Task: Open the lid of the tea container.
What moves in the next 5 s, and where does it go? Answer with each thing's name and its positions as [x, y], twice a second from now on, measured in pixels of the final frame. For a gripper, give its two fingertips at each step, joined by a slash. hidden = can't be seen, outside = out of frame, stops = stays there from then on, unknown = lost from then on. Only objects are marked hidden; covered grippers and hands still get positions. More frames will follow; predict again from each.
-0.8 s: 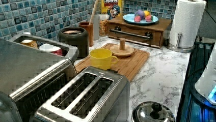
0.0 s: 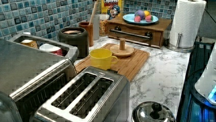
round wooden lid with peg handle: [122, 49] [122, 49] [122, 49] [122, 49] [122, 49] [122, 49] [122, 49] [121, 49] [119, 48] [117, 42] [114, 36]
black robot gripper: outside [106, 21]/[116, 18] [112, 28]/[129, 25] [112, 35]/[129, 33] [111, 42]/[128, 41] [112, 44]/[129, 43] [114, 46]/[130, 45] [115, 47]/[127, 46] [117, 49]/[122, 48] [114, 43]/[120, 42] [112, 37]/[118, 36]

